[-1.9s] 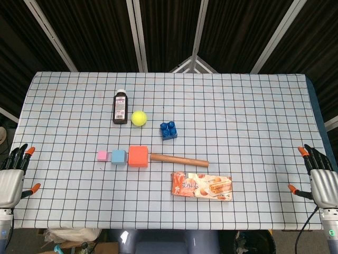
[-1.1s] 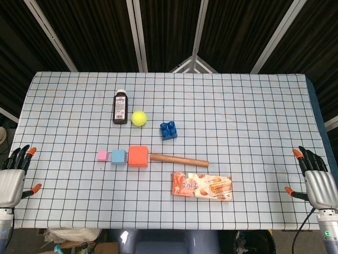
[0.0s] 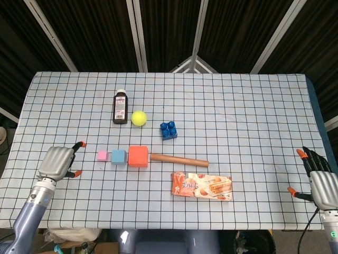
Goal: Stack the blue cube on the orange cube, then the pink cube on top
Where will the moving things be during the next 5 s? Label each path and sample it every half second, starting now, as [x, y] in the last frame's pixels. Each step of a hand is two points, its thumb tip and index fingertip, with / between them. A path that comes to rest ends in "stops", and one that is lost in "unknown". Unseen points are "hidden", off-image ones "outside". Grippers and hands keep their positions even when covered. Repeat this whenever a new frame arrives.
light blue cube: [119, 157] [119, 157] [119, 157] [119, 157] [119, 157] [120, 157] [119, 153] [125, 151] [134, 152] stops
left robot hand: [81, 171]/[85, 146] [101, 167]/[107, 144] [107, 167]/[112, 146] [113, 166]/[118, 147] [116, 165]/[120, 148] [118, 164]/[122, 148] [116, 160]/[121, 144] [123, 158]/[128, 142] [131, 160]/[138, 143] [133, 159]/[139, 143] [134, 160]/[139, 143]
right robot hand: [289, 188]/[297, 150] [292, 187]/[302, 149] [292, 187]/[302, 149] [292, 187]/[303, 149] [293, 187]/[303, 149] [292, 187]/[302, 149] [291, 188]/[301, 149] [292, 188]/[302, 149] [294, 187]/[304, 149] stops

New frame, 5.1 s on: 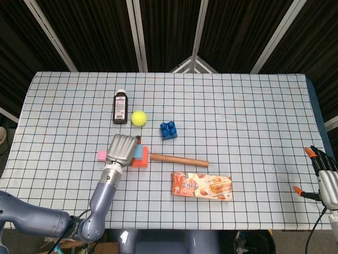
left robot hand: [134, 160]/[139, 143] [133, 160]/[137, 143] [133, 160]/[139, 142] [131, 158]/[139, 130] [126, 158]/[135, 127] [125, 159]/[133, 134] [132, 161]/[138, 144] stops

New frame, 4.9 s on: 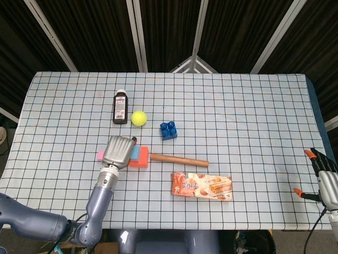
left robot hand: [130, 161]/[135, 144] [132, 161]/[136, 144] [132, 161]/[136, 144] [133, 162]/[137, 144] [133, 162]/[140, 137] [129, 161]/[136, 131] [110, 160]/[116, 130] [89, 163]/[94, 136] [92, 163]/[96, 143] [96, 163]/[99, 147] [99, 162]/[103, 148]

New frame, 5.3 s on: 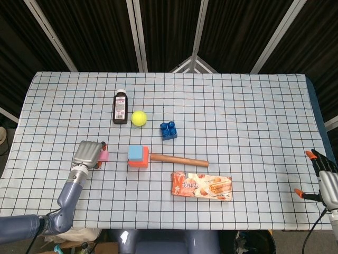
pink cube: [103, 156] [103, 157] [104, 156] [106, 153] [118, 146] [126, 147] [132, 150] [133, 148] stops
left robot hand: [101, 162]/[105, 149] [101, 162]/[105, 151] [102, 160]/[105, 150] [104, 157]/[107, 147] [116, 151]/[119, 139] [125, 152]/[127, 140] [130, 156]/[133, 143] [131, 154]/[134, 142] stops

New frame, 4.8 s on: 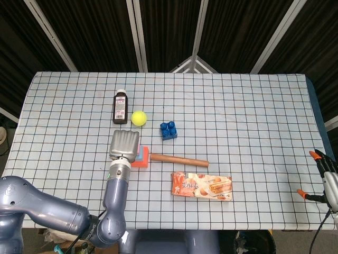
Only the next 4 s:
left robot hand: [133, 155]/[136, 143] [133, 156]/[136, 143] [132, 156]/[135, 143] [131, 156]/[135, 140] [128, 157]/[135, 135] [112, 151]/[117, 126] [80, 153]/[82, 123] [53, 172]/[55, 141] [43, 180]/[43, 153]
right robot hand: [298, 190]/[310, 151] [298, 190]/[311, 152] [298, 190]/[311, 152] [298, 190]/[311, 152] [298, 190]/[310, 152] [297, 190]/[309, 152] [294, 190]/[305, 151] [291, 188]/[302, 150] [290, 188]/[300, 150]

